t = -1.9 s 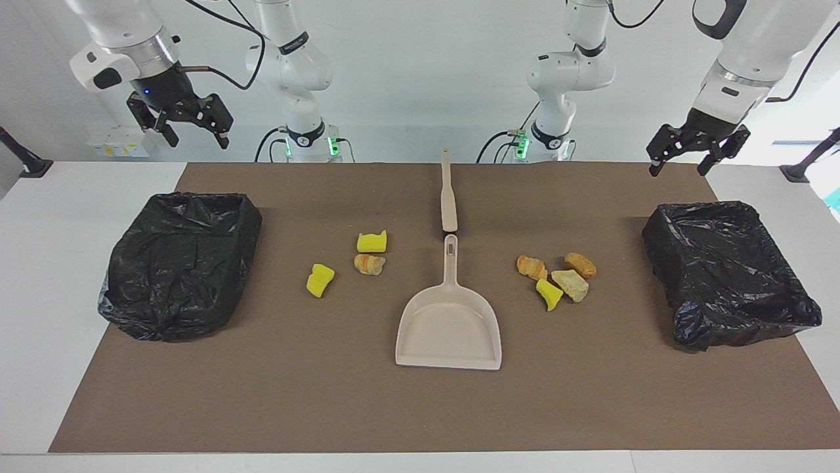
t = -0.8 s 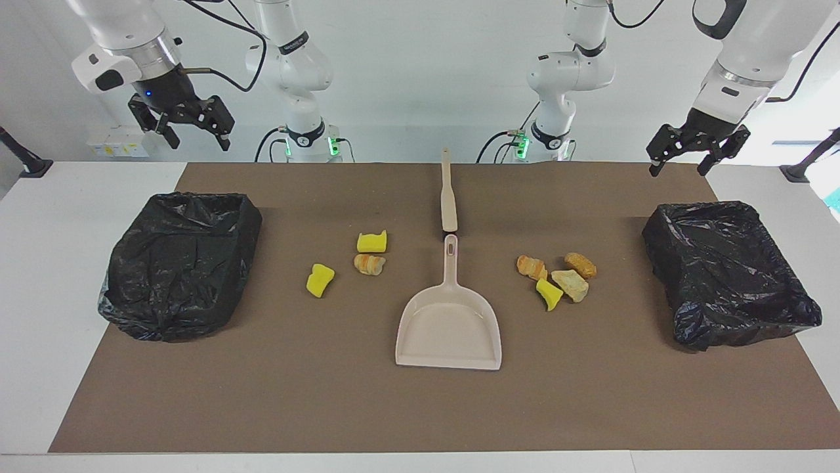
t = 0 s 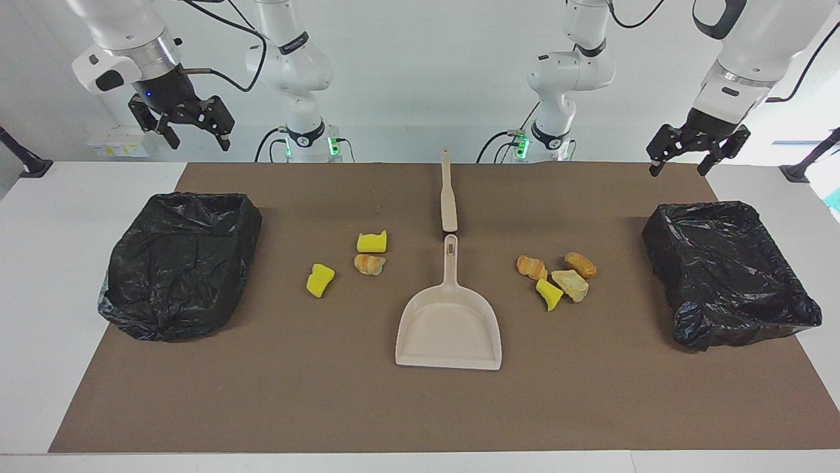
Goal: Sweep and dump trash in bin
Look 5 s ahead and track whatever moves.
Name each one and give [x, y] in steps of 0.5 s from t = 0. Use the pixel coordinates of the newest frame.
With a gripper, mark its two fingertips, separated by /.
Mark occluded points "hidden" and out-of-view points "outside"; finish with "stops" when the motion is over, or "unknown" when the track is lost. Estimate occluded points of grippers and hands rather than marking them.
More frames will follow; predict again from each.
robot's left gripper: [656, 173]/[701, 172] [656, 173]/[701, 172] [656, 173]/[701, 172] [656, 173]/[701, 172] [656, 173]/[701, 172] [654, 172]/[699, 171] [604, 165]/[647, 167] [520, 168]/[559, 167] [460, 166]/[494, 167] [435, 167]/[465, 169] [433, 169]/[461, 171]
robot's right gripper: [178, 146]/[225, 148] [178, 146]/[225, 148] [178, 146]/[225, 148] [180, 146]/[226, 148] [188, 156]/[234, 157] [192, 146]/[239, 147] [245, 166]/[291, 162] [320, 212]/[362, 210] [384, 246]/[424, 248] [422, 262]/[458, 267] [431, 261]/[461, 264]

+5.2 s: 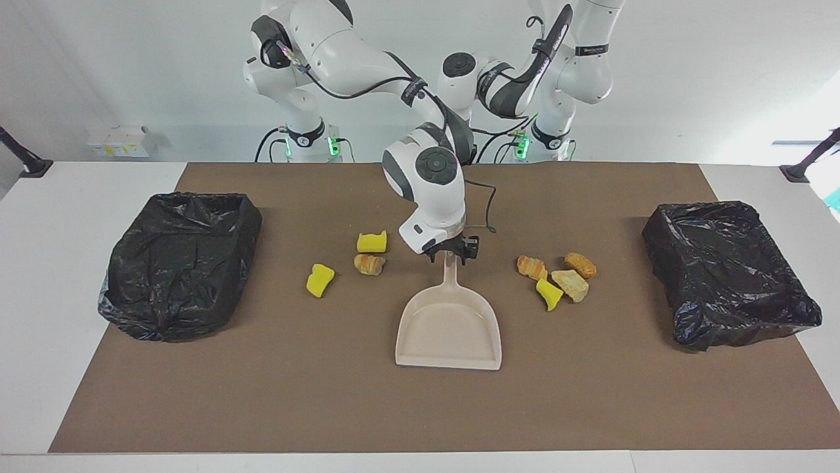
beige dustpan: [449, 321] [440, 321] [427, 322] [413, 299] [418, 269] [413, 252] [419, 253] [426, 255] [432, 258] stops
beige hand brush: hidden hidden [479, 206] [537, 223] [616, 243] [614, 268] [569, 268] [523, 259] [480, 244] [501, 250] [535, 282]
striped croissant piece: [532, 267] [532, 267] [532, 267] [532, 267] [532, 267] [532, 267] [521, 265] [495, 256] [465, 241] [457, 239] [454, 239]
brown bread roll: [580, 264] [580, 264] [580, 264] [580, 264] [580, 264] [578, 264] [551, 257] [531, 251] [524, 249] stops
pale bread chunk: [570, 284] [570, 284] [570, 284] [570, 284] [570, 284] [569, 284] [542, 284] [496, 277] [448, 266] [432, 263] [429, 263]
yellow sponge piece: [549, 294] [549, 294] [549, 294] [549, 294] [549, 294] [549, 294] [531, 299] [507, 304] [492, 305] stops
robot's left gripper: [436, 171]/[457, 172] [446, 172]/[454, 172] [470, 175]/[479, 175] [523, 186]/[532, 185] [603, 207]/[612, 206] [599, 233]/[608, 232] [562, 234]/[572, 234] [517, 228]/[527, 230] [471, 209]/[480, 212] [508, 209]/[518, 211] [543, 245]/[553, 248]
robot's right gripper: [434, 260]/[462, 263] [437, 264]/[450, 265] [413, 261]/[427, 260] [368, 246]/[380, 240] [359, 243]/[366, 232] [356, 241]/[359, 230] [365, 246]/[367, 235] [375, 252]/[377, 241] stops

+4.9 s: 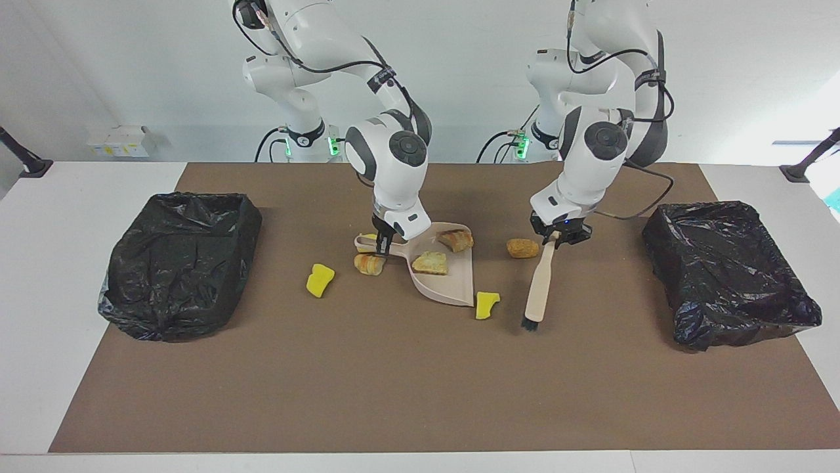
beige dustpan: [432, 260] [430, 260] [430, 260] [430, 260] [429, 258] [429, 258] [428, 258] [413, 263] [384, 251] [317, 247] [221, 238]
beige hand brush: [539, 282] [503, 271] [495, 228] [548, 213] [551, 218] [496, 225] [470, 226] [503, 232] [508, 218] [461, 217] [444, 216]
striped croissant piece: [454, 239] [453, 239] [453, 239] [453, 239] [451, 238] [448, 238] [430, 240] [414, 244] [385, 232] [326, 224] [236, 214]
brown bread roll: [522, 248] [522, 248] [522, 248] [522, 248] [517, 248] [476, 248] [449, 251] [444, 260] [417, 245] [356, 239] [259, 233]
pale bread chunk: [429, 263] [428, 262] [427, 259] [426, 260] [425, 258] [425, 258] [422, 260] [408, 265] [377, 254] [313, 248] [211, 236]
yellow sponge piece: [487, 305] [476, 300] [443, 279] [443, 278] [442, 276] [442, 276] [441, 278] [428, 285] [400, 275] [333, 272] [218, 264]
robot's left gripper: [546, 242]/[556, 245] [514, 235]/[523, 239] [509, 186]/[518, 190] [542, 171]/[551, 171] [530, 185]/[539, 183] [484, 193]/[492, 193] [462, 193]/[471, 194] [496, 195]/[505, 195] [496, 181]/[505, 181] [449, 184]/[458, 184] [432, 185]/[441, 185]
robot's right gripper: [379, 256]/[381, 246] [379, 256]/[380, 245] [378, 255]/[380, 245] [378, 255]/[379, 244] [377, 254]/[378, 243] [377, 254]/[378, 243] [377, 254]/[378, 244] [359, 257]/[361, 247] [323, 249]/[325, 237] [250, 241]/[254, 228] [141, 217]/[151, 205]

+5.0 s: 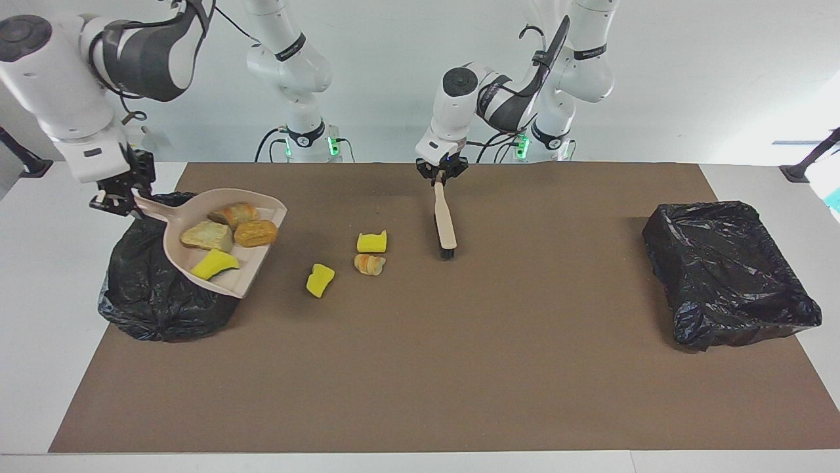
beige dustpan: [218, 238] [149, 222] [134, 213] [134, 208] [107, 196] [103, 190] [100, 184] [157, 200] [195, 223] [243, 256] [331, 296]
striped croissant piece: [234, 214] [171, 201] [159, 193] [199, 213] [194, 223] [194, 223] [194, 223] hidden hidden [194, 223] [194, 223]
brown bread roll: [256, 233] [190, 222] [186, 222] [224, 222] [223, 223] [223, 223] [223, 223] [223, 223] hidden [223, 223] [223, 223]
pale bread chunk: [207, 235] [138, 218] [126, 209] [192, 235] [190, 249] [191, 250] [192, 250] [192, 250] hidden [192, 250] [192, 250]
yellow sponge piece: [214, 264] [140, 244] [126, 235] [140, 236] [125, 230] [143, 240] [162, 251] [163, 251] hidden [163, 251] [163, 251]
robot's left gripper: [432, 185]/[441, 185] [432, 187]/[444, 187] [442, 202]/[473, 197] [499, 217]/[531, 209] [562, 216]/[595, 210] [608, 214]/[644, 211] [632, 186]/[671, 183] [647, 160]/[688, 157] [654, 152]/[697, 149] [652, 165]/[696, 162] [651, 160]/[694, 158]
robot's right gripper: [137, 216]/[147, 203] [57, 185]/[69, 175] [59, 170]/[72, 160] [59, 163]/[71, 153] [33, 144]/[46, 135] [48, 147]/[60, 137] [27, 128]/[40, 118] [79, 152]/[91, 142] [147, 165]/[162, 159] [227, 191]/[242, 189] [326, 236]/[340, 235]

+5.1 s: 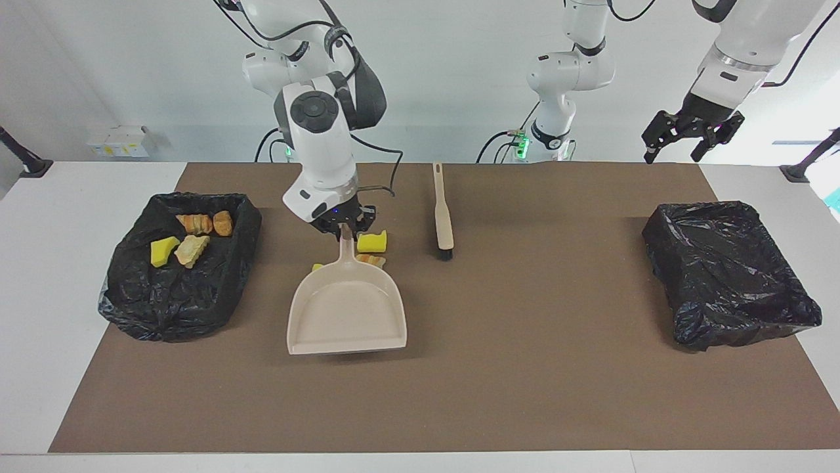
beige dustpan: [346, 304] [422, 331] [443, 337] stops
beige hand brush: [444, 215] [444, 215] hidden [444, 215] [444, 215] [444, 215] [444, 215] [439, 214] [409, 209] [355, 223] [292, 254]
robot's left gripper: [651, 160]/[694, 158] [653, 160]/[696, 158] [652, 160]/[695, 157] [652, 159]/[695, 157] [652, 159]/[695, 157] [652, 159]/[695, 157] [652, 159]/[695, 157] [652, 159]/[695, 157] [650, 159]/[693, 156] [615, 195]/[660, 195] [526, 250]/[567, 249]
robot's right gripper: [339, 239]/[353, 239] [419, 270]/[432, 270] [438, 278]/[459, 278] [428, 254]/[465, 254] [425, 200]/[460, 201] [424, 182]/[455, 183] [428, 190]/[448, 191] [437, 191]/[445, 191] [417, 175]/[426, 176] [358, 185]/[368, 186] [292, 215]/[302, 216]

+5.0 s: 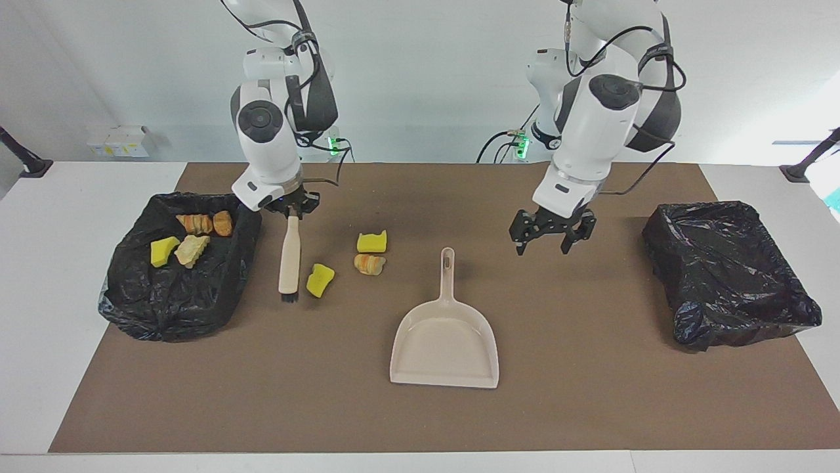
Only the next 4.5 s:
beige dustpan: [445, 338] [445, 338] [445, 338] [451, 342] [464, 343] [490, 303] [483, 270] [467, 261] [458, 259] [457, 259]
beige hand brush: [290, 255] [285, 263] [291, 264] [293, 263] [298, 259] [318, 242] [337, 233] [349, 239] [389, 249] [427, 250]
yellow sponge piece: [320, 280] [320, 280] [320, 280] [320, 280] [322, 278] [336, 264] [351, 256] [362, 261] [401, 273] [439, 269]
yellow sponge piece: [373, 242] [373, 242] [373, 242] [373, 242] [373, 242] [373, 242] [377, 240] [382, 239] [422, 241] [451, 245]
small golden pastry: [370, 264] [370, 264] [370, 264] [370, 264] [370, 264] [370, 264] [374, 265] [384, 271] [418, 287] [447, 288]
robot's left gripper: [523, 252]/[564, 250] [453, 276]/[491, 276] [431, 277]/[468, 281] [443, 279]/[457, 280] [485, 284]/[497, 288] [538, 258]/[547, 267] [538, 236]/[543, 246] [518, 236]/[523, 245] [509, 236]/[513, 246] [508, 236]/[513, 245]
robot's right gripper: [290, 216]/[300, 217] [284, 227]/[294, 226] [287, 228]/[296, 228] [287, 228]/[297, 228] [290, 224]/[299, 224] [316, 207]/[325, 207] [340, 198]/[349, 199] [355, 205]/[364, 207] [399, 216]/[407, 218] [430, 218]/[439, 219]

